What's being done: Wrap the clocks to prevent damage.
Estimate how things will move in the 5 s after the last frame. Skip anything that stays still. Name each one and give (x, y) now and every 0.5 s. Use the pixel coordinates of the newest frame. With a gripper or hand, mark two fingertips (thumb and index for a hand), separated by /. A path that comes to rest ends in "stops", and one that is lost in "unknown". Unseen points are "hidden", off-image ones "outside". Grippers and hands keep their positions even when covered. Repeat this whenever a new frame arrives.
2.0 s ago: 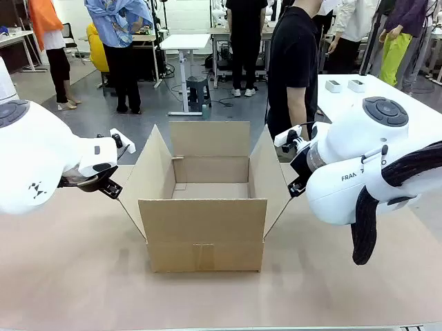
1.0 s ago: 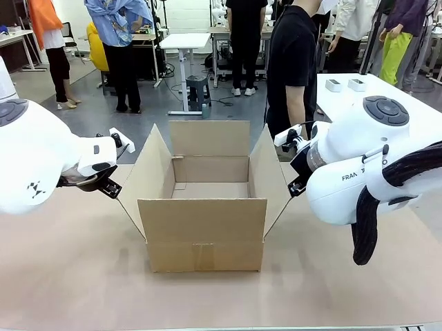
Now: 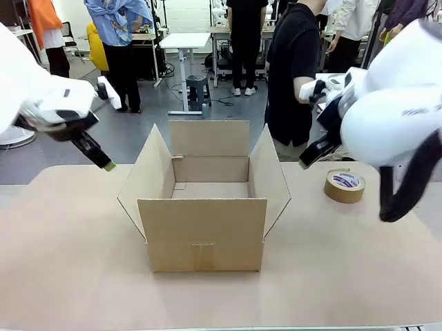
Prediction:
small white digital clock: hidden hidden hidden (358, 85) (378, 91) (380, 97) (381, 103) stops
small white digital clock: hidden (333, 86) (334, 85) (335, 85) (335, 85) (336, 85) (336, 85) (357, 90) (369, 101) stops
hand on the left: outside outside outside (366, 83)/(373, 83) (384, 88)/(391, 91) (378, 93)/(384, 96) (373, 99)/(376, 101) (343, 94)/(344, 98) (343, 95)/(344, 99) (345, 96)/(347, 99) (367, 99)/(369, 103)
hand on the right: outside outside (331, 81)/(340, 80) (331, 84)/(340, 81) (327, 85)/(336, 81) (329, 83)/(337, 80) (331, 80)/(339, 78) (351, 90)/(363, 83) (363, 101)/(376, 92) (358, 100)/(374, 94) (347, 90)/(353, 87)
robot's left gripper: (111, 169)/(95, 148) (88, 136)/(72, 112) (90, 142)/(74, 119) (68, 124)/(67, 104) outside/(14, 86) outside/(3, 108) outside outside outside outside outside
robot's right gripper: (328, 151)/(303, 165) (351, 108)/(322, 128) (350, 111)/(322, 131) (368, 95)/(364, 103) (402, 100)/(410, 105) (407, 120)/(410, 127) (416, 119)/(417, 130) (415, 121)/(416, 133) stops

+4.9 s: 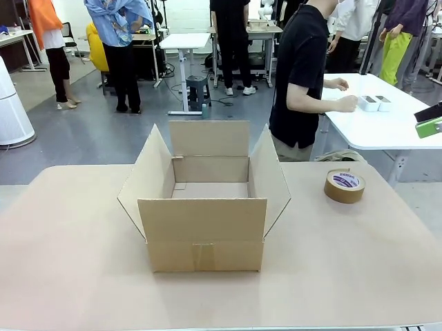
clear bubble wrap sheet: (382, 106) (382, 106) (382, 106) (382, 103) (381, 96) (369, 103) (367, 104) (365, 105) (364, 105) (365, 105) (368, 105)
hand on the left: (356, 97)/(358, 101) (412, 105)/(414, 112) (436, 120)/(441, 121) (435, 107)/(437, 113) (424, 89)/(428, 93) (401, 107)/(405, 111) (379, 113)/(382, 117) (356, 118)/(358, 123) (348, 116)/(351, 120) (359, 111)/(362, 115) (383, 111)/(386, 115)
hand on the right: (343, 90)/(348, 87) (363, 91)/(371, 88) outside outside (372, 74)/(378, 74) (353, 85)/(358, 84) (339, 88)/(343, 87) (324, 91)/(328, 89) (318, 91)/(323, 90) (318, 90)/(323, 89) outside
robot's left gripper: outside outside outside outside outside outside (13, 101)/(13, 101) (54, 113)/(54, 113) (56, 116)/(56, 116) (107, 144)/(107, 144) (139, 147)/(139, 147)
robot's right gripper: (416, 121)/(416, 132) (426, 127)/(426, 130) (437, 130)/(438, 133) (439, 133)/(439, 133) (440, 132)/(440, 132) (439, 131)/(439, 131) (361, 72)/(361, 72) (314, 72)/(313, 72) (314, 74)/(314, 74) (278, 116)/(278, 116) (271, 136)/(270, 136)

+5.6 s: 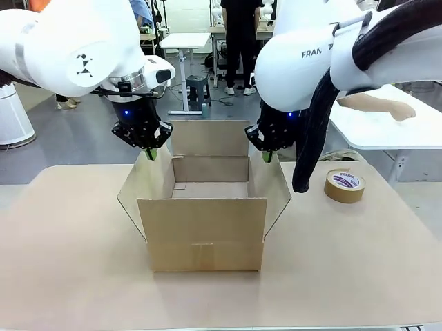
hand on the left: (411, 110)/(415, 115) (401, 111)/(405, 115) (391, 112)/(395, 115) (397, 114)/(403, 117) outside outside outside outside outside outside outside
robot's left gripper: (154, 157)/(153, 157) (142, 163)/(142, 163) (135, 169)/(135, 169) (134, 169)/(134, 169) (136, 180)/(136, 180) (138, 190)/(138, 190) stops
robot's right gripper: (267, 160)/(266, 160) (272, 171)/(272, 171) (272, 169)/(272, 169) (274, 172)/(274, 172) (280, 196)/(280, 196) (279, 202)/(279, 202) stops

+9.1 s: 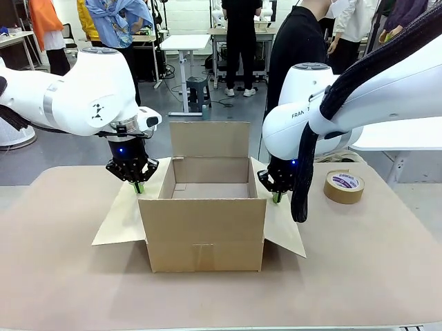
small white digital clock: hidden hidden hidden hidden hidden hidden hidden hidden (275, 114) (248, 109) (233, 79)
small white digital clock: hidden hidden hidden hidden hidden hidden hidden hidden (274, 110) (248, 103) (232, 69)
clear bubble wrap sheet: hidden hidden hidden hidden hidden hidden hidden hidden (274, 112) (248, 105) (232, 73)
hand on the left: outside outside outside outside outside outside outside outside (262, 102)/(269, 105) (231, 95)/(238, 96) (206, 64)/(204, 70)
hand on the right: outside outside outside outside outside outside outside outside (278, 97)/(274, 99) (264, 91)/(258, 92) (261, 64)/(259, 67)

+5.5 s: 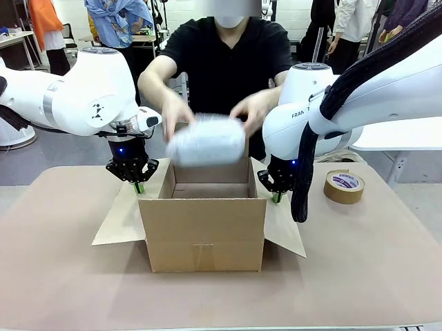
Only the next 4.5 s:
small white digital clock: (207, 149) (212, 189) (213, 197) stops
small white digital clock: (207, 137) (212, 183) (213, 192) stops
clear bubble wrap sheet: (207, 141) (212, 184) (213, 192) stops
hand on the left: (194, 123)/(171, 138) (200, 185)/(184, 192) (189, 183)/(179, 190) (174, 165)/(170, 174) (167, 158)/(165, 168) (169, 159)/(167, 169) (174, 157)/(171, 167) (180, 149)/(177, 158) (183, 143)/(179, 149) (193, 134)/(189, 141)
hand on the right: (231, 116)/(244, 132) (229, 178)/(241, 188) (237, 177)/(246, 186) (248, 160)/(253, 170) (255, 154)/(258, 164) (255, 157)/(258, 167) (257, 156)/(259, 166) (251, 146)/(250, 152) (226, 138)/(221, 139) (215, 157)/(216, 168)
robot's left gripper: (140, 191)/(140, 191) (140, 191)/(140, 191) (140, 191)/(140, 191) (140, 191)/(140, 191) (140, 191)/(140, 191) (135, 177)/(135, 177) (100, 152)/(100, 152) (83, 150)/(82, 150) (60, 167)/(60, 167) (51, 155)/(51, 155)
robot's right gripper: (277, 200)/(277, 200) (277, 200)/(277, 200) (277, 200)/(277, 200) (277, 200)/(277, 200) (277, 200)/(277, 200) (282, 190)/(282, 190) (335, 158)/(334, 159) (345, 156)/(345, 157) (356, 165)/(356, 166) (360, 168)/(360, 168)

